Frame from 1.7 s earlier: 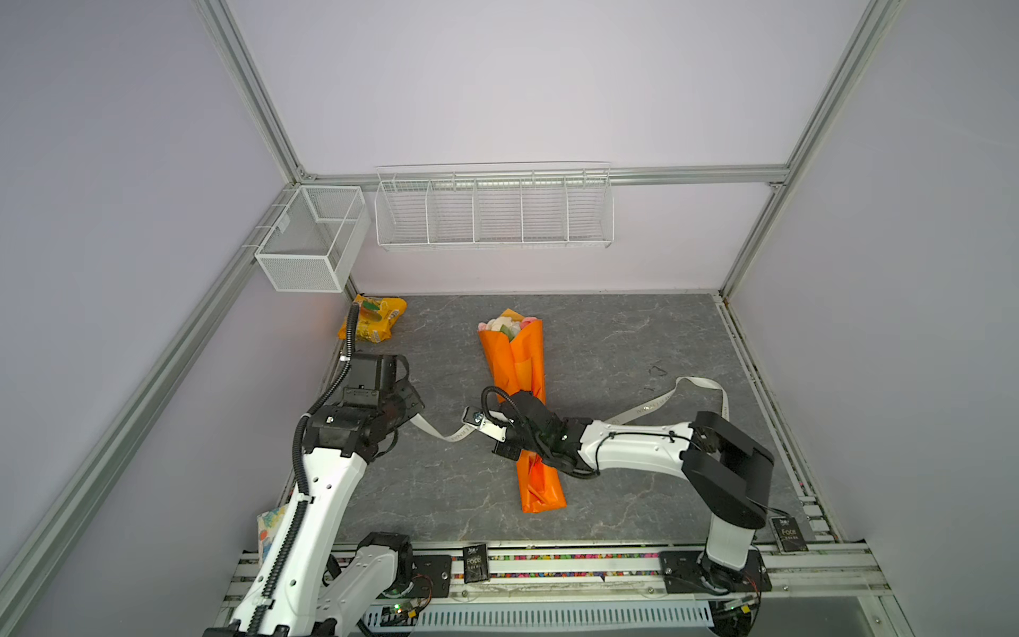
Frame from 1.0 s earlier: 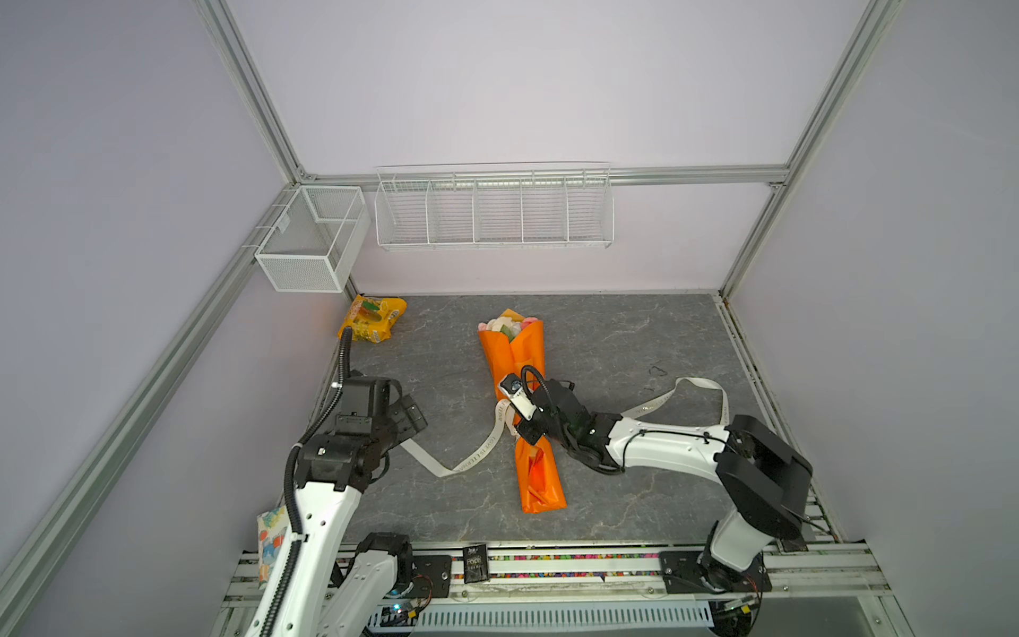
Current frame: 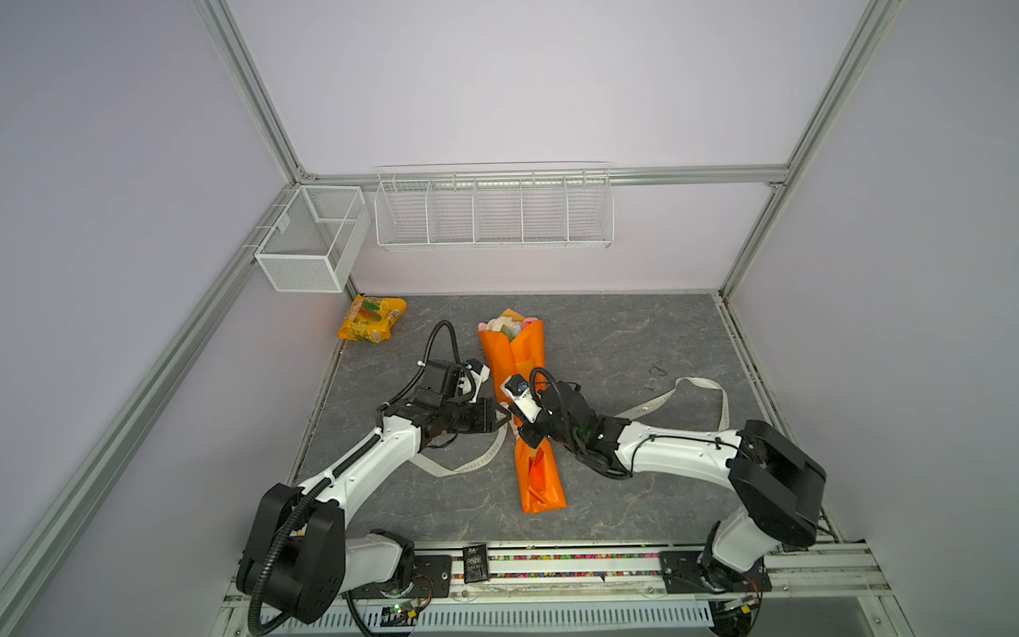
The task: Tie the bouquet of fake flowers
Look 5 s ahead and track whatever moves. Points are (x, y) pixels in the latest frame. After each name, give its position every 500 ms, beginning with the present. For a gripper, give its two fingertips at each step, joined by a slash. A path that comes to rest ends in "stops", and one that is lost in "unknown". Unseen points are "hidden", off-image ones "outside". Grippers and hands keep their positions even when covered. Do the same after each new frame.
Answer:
white ribbon: (570, 427) (570, 427) (570, 427) (570, 429) (570, 430) (570, 430) (559, 428) (521, 424) (503, 427) (502, 413) (502, 411)
robot's left gripper: (497, 418)/(509, 416) (497, 411)/(508, 411) (502, 411)/(506, 411) (511, 413)/(512, 413) (512, 418)/(513, 418) (512, 416)/(513, 416) (513, 418)/(514, 418) (513, 415)/(514, 415) (507, 416)/(508, 416) (514, 409)/(515, 410) (519, 408)/(520, 409)
robot's right gripper: (508, 408)/(509, 407) (509, 407)/(510, 406) (509, 408)/(510, 408) (544, 392)/(559, 385) (662, 408)/(682, 419) (649, 400)/(667, 408) (644, 387)/(646, 388) (496, 341)/(499, 340) (494, 373)/(512, 366) (539, 412)/(553, 406) (507, 430)/(520, 424)

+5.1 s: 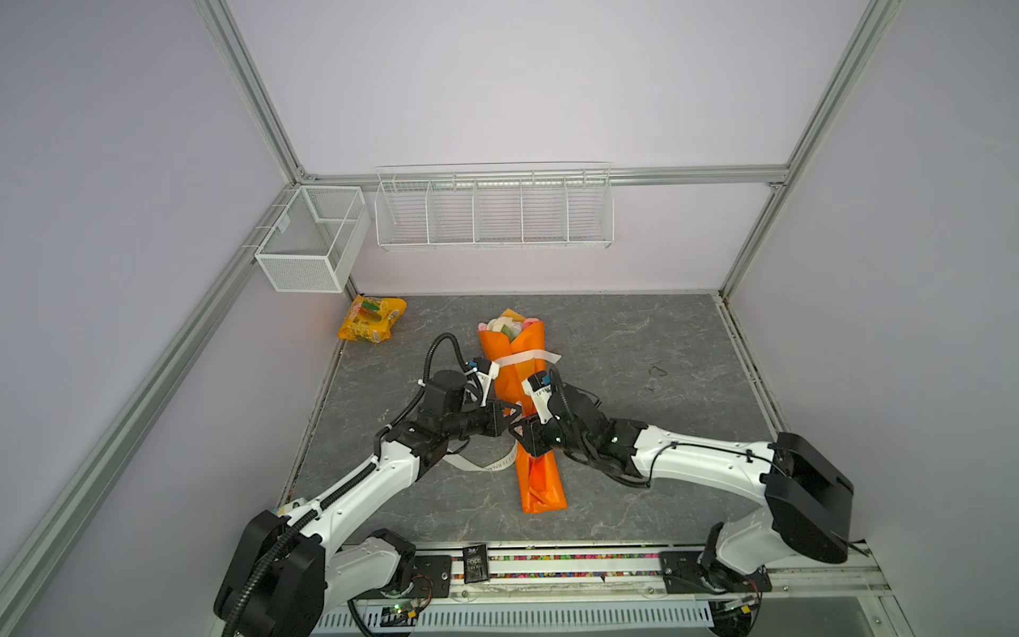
white ribbon: (502, 411) (500, 411) (495, 416) (492, 417) (492, 417) (492, 415) (492, 413) (492, 412) (492, 412) (489, 413) (480, 427)
robot's left gripper: (519, 409)/(520, 409) (515, 409)/(523, 409) (467, 398)/(483, 388) (478, 418)/(491, 405) (488, 409)/(498, 401) (492, 407)/(492, 406) (472, 413)/(482, 406) (473, 382)/(488, 378) (485, 371)/(494, 371) (484, 364)/(484, 364) (468, 400)/(469, 399)

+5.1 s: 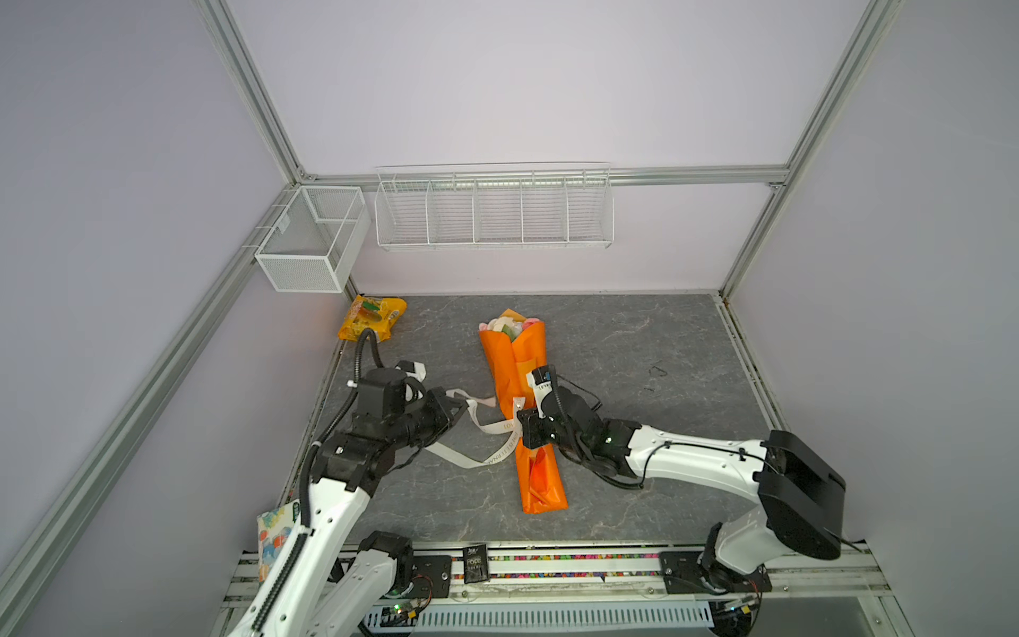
white ribbon: (479, 432) (486, 449) (494, 472) (486, 473) (486, 473) (489, 474) (490, 471) (492, 468) (494, 465) (497, 462) (500, 454)
robot's left gripper: (465, 405)/(466, 405) (468, 463)/(468, 463) (482, 497)/(499, 482) (499, 426)/(511, 426) (509, 411)/(523, 420) (499, 422)/(514, 431) (512, 423)/(524, 433) (517, 418)/(518, 418) (513, 417)/(514, 418) (503, 421)/(504, 421) (500, 418)/(501, 418)
robot's right gripper: (517, 414)/(518, 414) (515, 410)/(516, 409) (516, 410)/(517, 410) (515, 413)/(516, 412) (515, 415)/(516, 415) (515, 414)/(516, 413) (513, 411)/(515, 411) (511, 410)/(513, 410) (534, 417)/(549, 414) (496, 464)/(507, 458) (496, 472)/(507, 465)

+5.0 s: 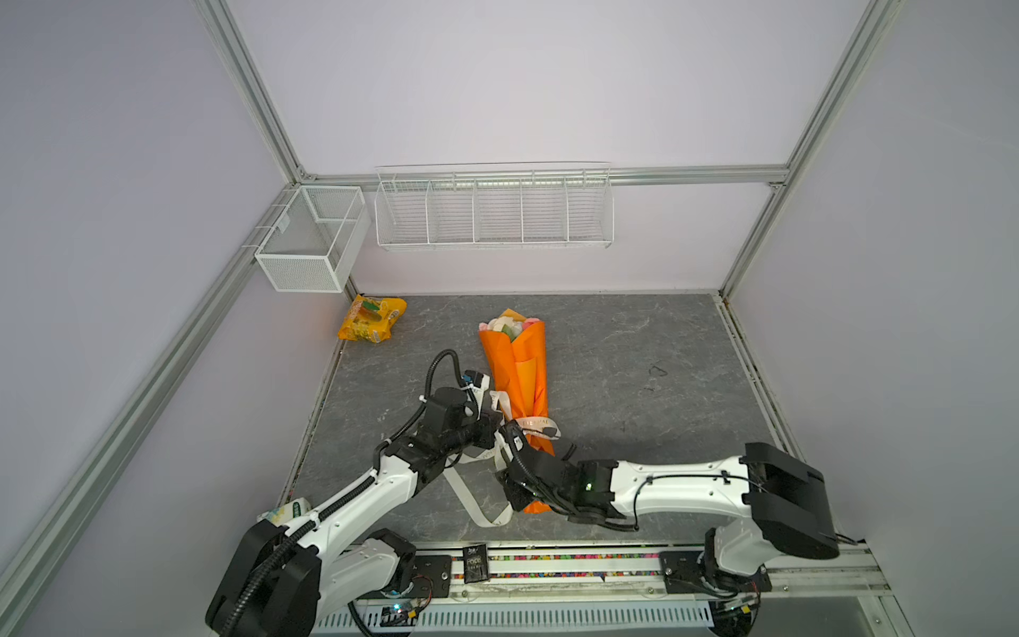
white ribbon: (500, 454) (500, 451) (502, 447) (502, 447) (502, 447) (502, 447) (502, 446) (509, 459) (529, 455) (546, 455) (543, 455)
robot's left gripper: (500, 416)/(501, 416) (505, 413)/(506, 413) (504, 415)/(505, 415) (504, 416)/(505, 416) (504, 416)/(505, 416) (505, 417)/(505, 417) (505, 417)/(506, 417) (506, 415)/(506, 415) (511, 421)/(512, 421) (508, 430)/(508, 431) (497, 459)/(498, 459)
robot's right gripper: (496, 476)/(507, 468) (499, 502)/(513, 495) (490, 513)/(510, 510) (498, 512)/(513, 510) (499, 507)/(500, 507) (500, 508)/(515, 507) (502, 504)/(503, 504) (534, 470)/(535, 470) (576, 431)/(577, 430) (597, 435)/(598, 435) (591, 452)/(592, 451)

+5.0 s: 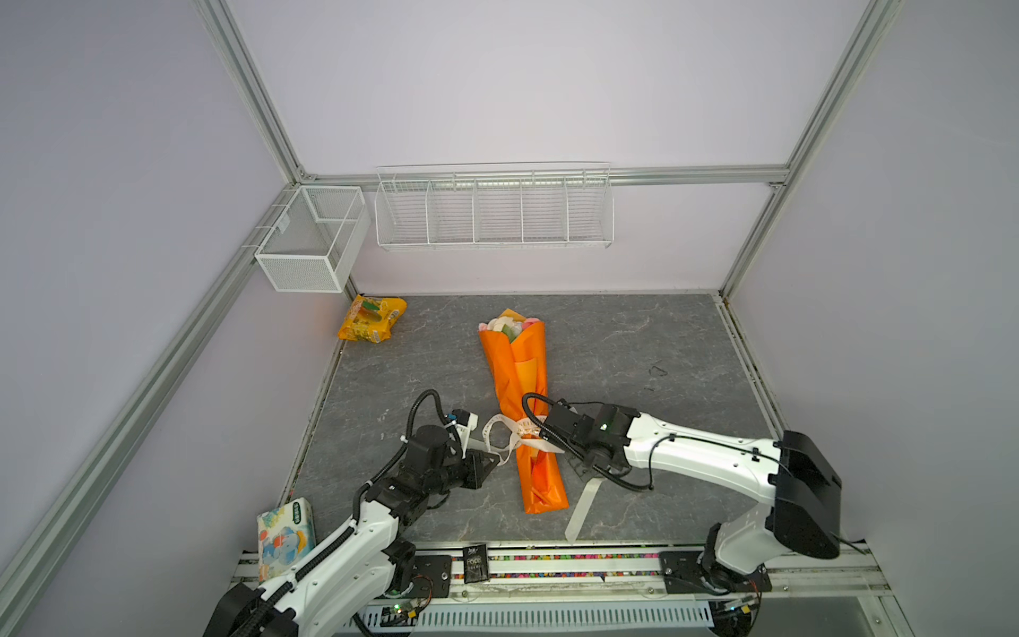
robot's left gripper: (497, 459)/(498, 459) (483, 484)/(497, 480) (475, 460)/(486, 458) (510, 407)/(523, 411) (526, 413)/(536, 422) (526, 416)/(535, 424) (531, 419)/(532, 420) (530, 417)/(532, 419) (532, 415)/(540, 425) (537, 421)/(540, 424) (539, 421)/(539, 422)
robot's right gripper: (591, 452)/(592, 451) (569, 454)/(588, 444) (545, 448)/(560, 434) (565, 453)/(578, 442) (563, 451)/(577, 441) (560, 453)/(575, 443) (559, 454)/(573, 445) (568, 446)/(582, 434) (568, 446)/(581, 434) (565, 452)/(578, 439) (560, 446)/(572, 432)

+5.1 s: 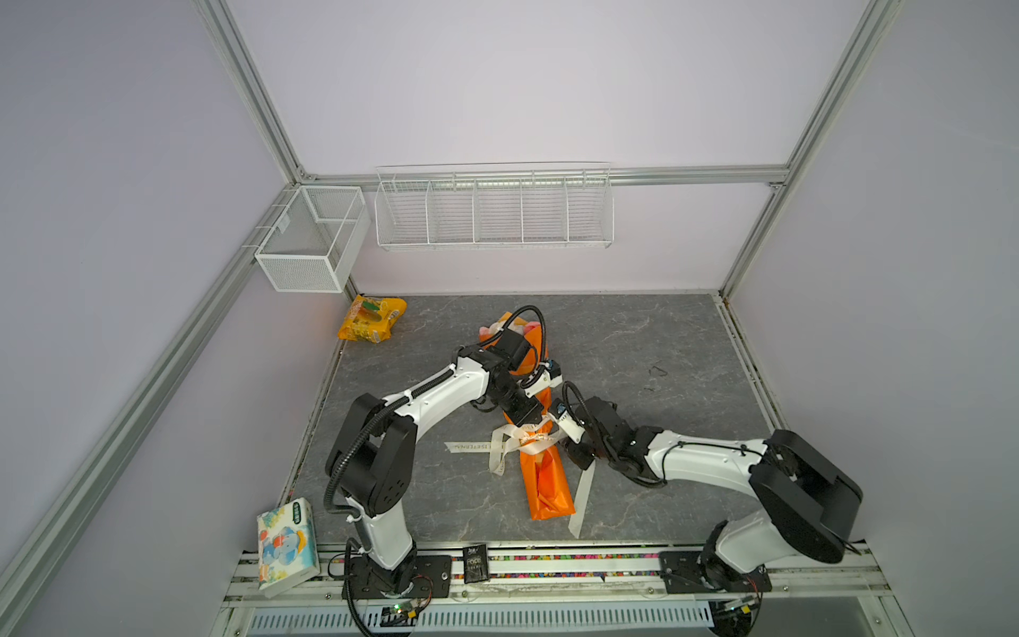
robot's left gripper: (540, 421)/(540, 421) (541, 419)/(541, 420) (540, 421)/(541, 421) (539, 420)/(539, 421) (536, 442)/(537, 442) (536, 448)/(539, 449) (518, 433)/(531, 439) (488, 403)/(504, 405) (511, 408)/(526, 414) (516, 415)/(525, 420) (522, 414)/(522, 415)
robot's right gripper: (560, 442)/(569, 430) (569, 442)/(569, 442) (554, 448)/(555, 447) (548, 433)/(549, 433) (536, 426)/(536, 426) stops

